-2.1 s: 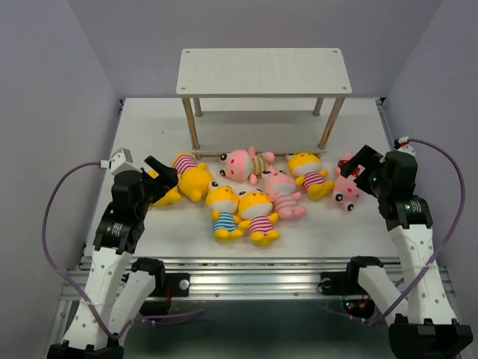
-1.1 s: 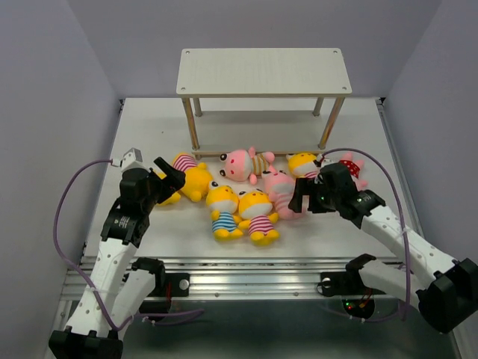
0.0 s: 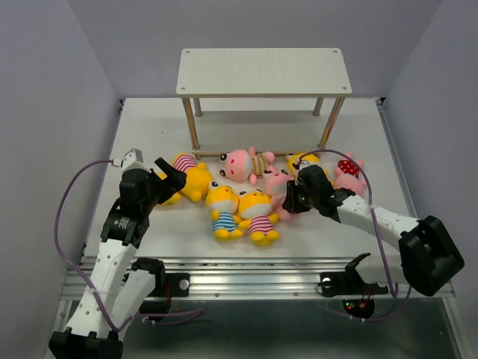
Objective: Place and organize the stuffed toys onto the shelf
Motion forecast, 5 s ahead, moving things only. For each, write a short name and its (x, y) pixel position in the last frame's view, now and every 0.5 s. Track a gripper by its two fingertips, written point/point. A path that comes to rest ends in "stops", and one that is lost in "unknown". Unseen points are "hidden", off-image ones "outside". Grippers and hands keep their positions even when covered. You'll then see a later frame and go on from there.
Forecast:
pink toy with pink-striped shirt: (282, 193) (287, 162) (293, 140) (295, 133) (299, 129) stops
robot's left gripper: (165, 187)/(184, 174) (163, 186)/(183, 173) (162, 186)/(182, 173) (162, 186)/(181, 173) (162, 187)/(181, 173) (162, 187)/(181, 173) (163, 187)/(183, 174) (169, 189)/(188, 176) (174, 194)/(193, 181) stops
robot's right gripper: (283, 207)/(288, 206) (289, 178)/(289, 178) (294, 155)/(295, 155) (293, 151)/(295, 151) (296, 143)/(303, 143) (294, 141)/(310, 140) (291, 135)/(313, 133) (278, 159)/(301, 148) (260, 174)/(275, 156) (258, 170)/(270, 152) (265, 161)/(266, 160)

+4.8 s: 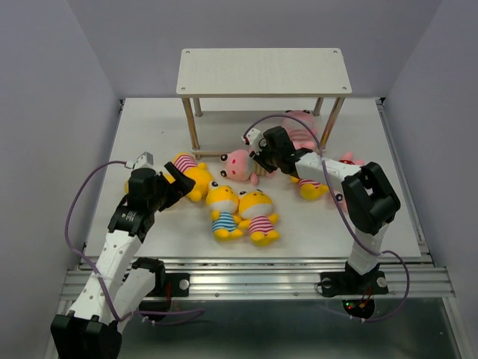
pink toy with orange-striped shirt: (247, 165) (254, 156) (261, 147) (265, 140) (265, 136) (265, 132) stops
pink toy with red polka-dot shirt: (348, 182) (348, 182) (348, 182) (348, 182) (348, 182) (348, 182) (348, 182) (348, 182) (348, 182) (348, 182) (351, 169)
robot's right gripper: (263, 163)/(268, 157) (266, 163)/(267, 162) (273, 156)/(274, 156) (280, 148)/(282, 148) (277, 145)/(278, 146) (272, 142)/(280, 147) (267, 139)/(282, 148) (275, 136)/(297, 147) (339, 167)/(358, 186) (343, 182)/(358, 203) (352, 187)/(352, 187)

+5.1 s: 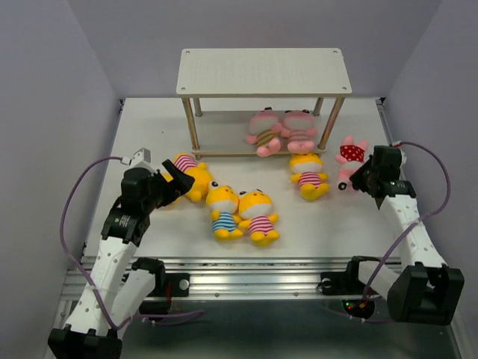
pink toy with red polka-dot shirt: (353, 164) (273, 174) (250, 191) (242, 206) (240, 203) (237, 197) (223, 166) (221, 149) (228, 138) (233, 133) (235, 133)
robot's left gripper: (173, 189)/(193, 178) (199, 185)/(214, 182) (209, 205)/(220, 204) (213, 205)/(222, 205) (220, 214)/(224, 215) (219, 210)/(222, 211) (206, 182)/(210, 180) (214, 173)/(218, 170) (222, 158)/(226, 154) (230, 151)/(233, 147) (232, 149)/(236, 145)
robot's right gripper: (352, 178)/(352, 178) (287, 187)/(288, 187) (270, 193)/(270, 191) (261, 199)/(261, 197) (258, 195)/(258, 193) (257, 201)/(257, 172) (278, 155)/(305, 141) (291, 157)/(318, 149) (306, 155)/(335, 151) stops

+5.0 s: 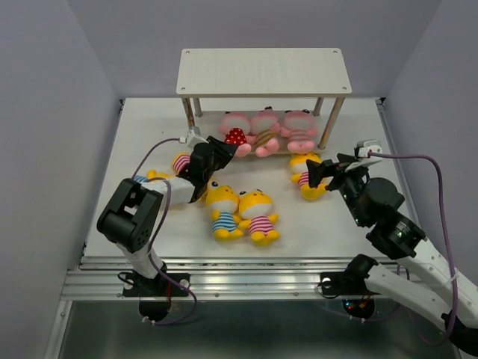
robot's left gripper: (232, 149)/(236, 145) (230, 147)/(234, 143) (230, 147)/(236, 141) (223, 150)/(235, 139) (218, 151)/(232, 138) (222, 160)/(239, 148) (232, 160)/(251, 149) (229, 152)/(248, 141) (222, 156)/(241, 147) (183, 190)/(203, 176) (171, 200)/(190, 185)
robot's right gripper: (308, 158)/(337, 153) (307, 158)/(337, 153) (306, 159)/(335, 153) (303, 160)/(332, 154) (300, 161)/(329, 155) (298, 163)/(326, 156) (300, 162)/(329, 156) (302, 161)/(331, 155) (302, 161)/(330, 156) (311, 174)/(337, 179) (313, 181)/(334, 193)

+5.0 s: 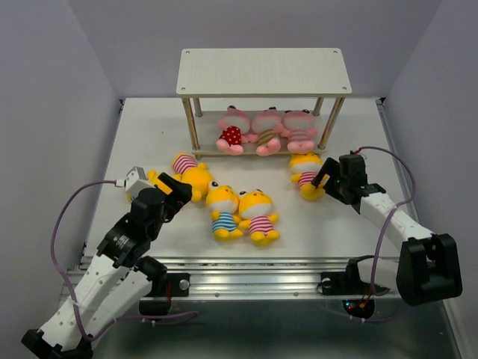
yellow toy with pink-striped shirt: (308, 176) (308, 176) (301, 177) (297, 89) (308, 65) (314, 66) stops
robot's left gripper: (171, 201)/(190, 185) (171, 202)/(190, 187) (172, 200)/(191, 185) (176, 198)/(194, 183) (173, 198)/(192, 184) (174, 200)/(192, 185) (174, 200)/(193, 186) (176, 201)/(195, 187) (180, 202)/(199, 189) (189, 208)/(208, 196) (193, 210)/(212, 198)
robot's right gripper: (313, 181)/(332, 193) (315, 188)/(315, 188) (316, 192)/(317, 192) (322, 101)/(322, 101) (328, 75)/(328, 76) (333, 75)/(341, 78) (333, 71)/(349, 77) (339, 65)/(365, 74) (329, 104)/(353, 108) (267, 211)/(287, 205) (253, 234)/(274, 229)

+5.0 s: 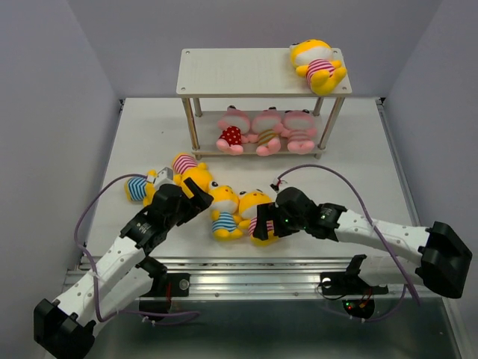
yellow toy with pink-striped shirt: (258, 216) (261, 216) (259, 195) (262, 116) (274, 64) (277, 54) (281, 52) (282, 52) (280, 53) (276, 60) (276, 61)
robot's right gripper: (254, 234)/(275, 229) (257, 234)/(274, 233) (264, 219)/(268, 217) (264, 147)/(269, 145) (283, 85)/(288, 84) (280, 78)/(285, 77) (283, 76)/(290, 74) (275, 75)/(295, 72) (271, 74)/(294, 71) (271, 69)/(296, 67) (271, 66)/(301, 63)

